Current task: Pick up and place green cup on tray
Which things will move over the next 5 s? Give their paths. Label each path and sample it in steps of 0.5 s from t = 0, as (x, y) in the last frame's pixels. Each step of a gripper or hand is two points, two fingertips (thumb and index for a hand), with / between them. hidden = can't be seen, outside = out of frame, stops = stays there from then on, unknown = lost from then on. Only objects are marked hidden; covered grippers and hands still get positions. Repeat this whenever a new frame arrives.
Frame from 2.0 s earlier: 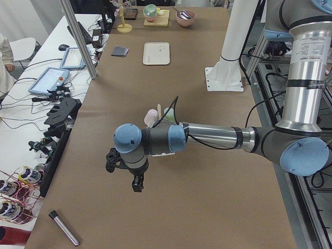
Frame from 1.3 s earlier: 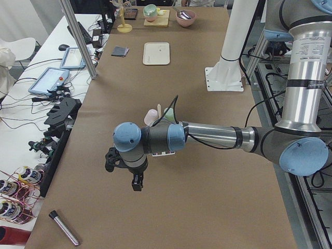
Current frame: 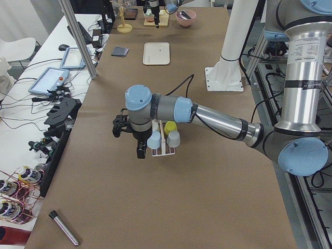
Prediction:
human hand on the right: outside outside outside outside (41, 22)/(42, 26) (53, 33)/(55, 36) (65, 44)/(69, 46) stops
robot's left gripper: (143, 157)/(145, 139) (150, 138)/(151, 123) (159, 121)/(159, 108) (162, 112)/(164, 100) (160, 108)/(164, 98) (159, 106)/(166, 98) (164, 104)/(173, 97) (171, 90)/(181, 88) (169, 88)/(181, 91) (169, 91)/(182, 98) (176, 95)/(188, 103)
robot's right gripper: (159, 28)/(160, 23) (157, 35)/(158, 31) (157, 40)/(158, 36) (157, 46)/(159, 42) (159, 46)/(160, 42) (160, 45)/(161, 43) (161, 45)/(161, 44) (160, 44)/(160, 44) (160, 43)/(160, 43) (160, 39)/(160, 39) (159, 38)/(159, 38)

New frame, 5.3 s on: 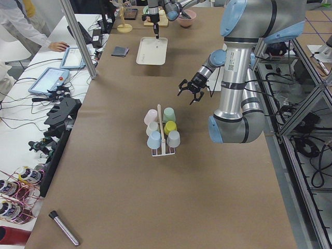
cream tray: (152, 51) (155, 61) (159, 72) (163, 79) (164, 81) (164, 83) stops
human hand on the right: (65, 44)/(69, 46) (65, 44)/(69, 46) (65, 44)/(69, 46) (65, 44)/(69, 46) (66, 38)/(70, 41) (68, 32)/(71, 34) (70, 25)/(73, 27) (70, 25)/(73, 27) (70, 25)/(73, 28) (70, 26)/(73, 29) (65, 40)/(69, 42)
robot's left gripper: (178, 96)/(189, 105) (177, 100)/(187, 109) (175, 105)/(185, 114) (174, 112)/(184, 121) (173, 111)/(183, 119) (172, 110)/(181, 119) (169, 113)/(178, 122) (166, 113)/(176, 122) (165, 113)/(174, 122) (164, 115)/(172, 125) (162, 114)/(170, 124)
robot's right gripper: (158, 39)/(159, 39) (160, 46)/(160, 46) (162, 57)/(162, 56) (166, 65)/(166, 64) (167, 66)/(167, 66) (167, 67)/(167, 67) (164, 66)/(165, 63) (156, 53)/(157, 50) (156, 40)/(155, 36) (157, 26)/(155, 22) (160, 17)/(158, 13)

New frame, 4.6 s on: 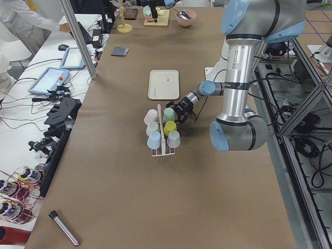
green cup: (169, 115) (169, 114) (168, 114) (168, 114) (168, 114) (167, 112) (167, 110) (167, 108) (167, 105) (165, 101) (164, 97)
human hand on the right: (70, 26)/(73, 29) (65, 42)/(69, 44) stops
robot's left gripper: (163, 115)/(172, 125) (161, 114)/(170, 124) (161, 115)/(170, 124) (161, 116)/(170, 126) (161, 116)/(169, 125) (161, 114)/(168, 123) (161, 112)/(168, 120) (161, 111)/(168, 119) (161, 107)/(168, 116) (159, 104)/(167, 113) (158, 100)/(166, 109)
robot's right gripper: (157, 24)/(155, 20) (160, 17)/(159, 13) (166, 12)/(165, 7) (169, 10)/(169, 5) (170, 8)/(171, 4) (171, 8)/(171, 4) (172, 7)/(173, 3) stops

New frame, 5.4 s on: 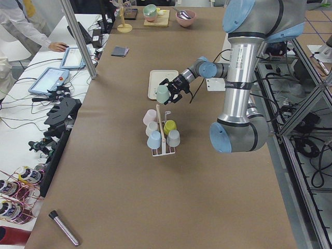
green cup: (162, 94) (159, 94) (155, 95) (154, 93) (154, 90) (154, 88) (156, 87) (158, 86) (159, 85) (158, 83) (158, 81)
robot's left gripper: (157, 96)/(164, 105) (152, 93)/(160, 102) (148, 94)/(155, 104) (146, 90)/(153, 101) (146, 87)/(153, 97) (148, 83)/(154, 93) (149, 83)/(156, 90) (151, 80)/(158, 85) (153, 80)/(159, 81) (151, 77)/(157, 77) (151, 77)/(157, 75)

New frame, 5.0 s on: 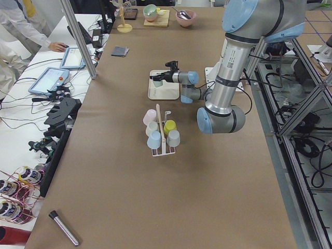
human hand on the right: (65, 44)/(69, 46) (65, 44)/(69, 46) (65, 44)/(69, 46) (65, 44)/(69, 46) (65, 44)/(69, 46) (65, 44)/(69, 46) (65, 44)/(69, 46) (65, 44)/(69, 46) (63, 42)/(67, 44) (55, 35)/(58, 38) (47, 27)/(50, 31)
robot's left gripper: (151, 77)/(157, 75) (153, 78)/(159, 74) (152, 77)/(159, 73) (153, 77)/(159, 73) (154, 77)/(160, 74) (154, 77)/(160, 73) (155, 76)/(162, 71) (157, 77)/(163, 71) (157, 78)/(164, 71) (157, 77)/(164, 69) (153, 76)/(161, 69)

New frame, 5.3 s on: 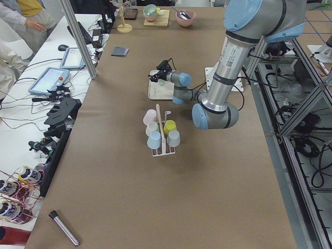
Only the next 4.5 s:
human hand on the right: (42, 23)/(45, 27) (43, 22)/(45, 25) (44, 20)/(45, 24) (44, 18)/(45, 22) (41, 19)/(42, 23) (43, 18)/(43, 22) stops
robot's left gripper: (149, 76)/(157, 68) (143, 73)/(151, 66) (138, 66)/(146, 59) (127, 62)/(136, 54) (113, 70)/(123, 61) (103, 87)/(113, 76) (95, 105)/(105, 90) (97, 125)/(105, 108) (102, 144)/(109, 126) (104, 156)/(110, 136)

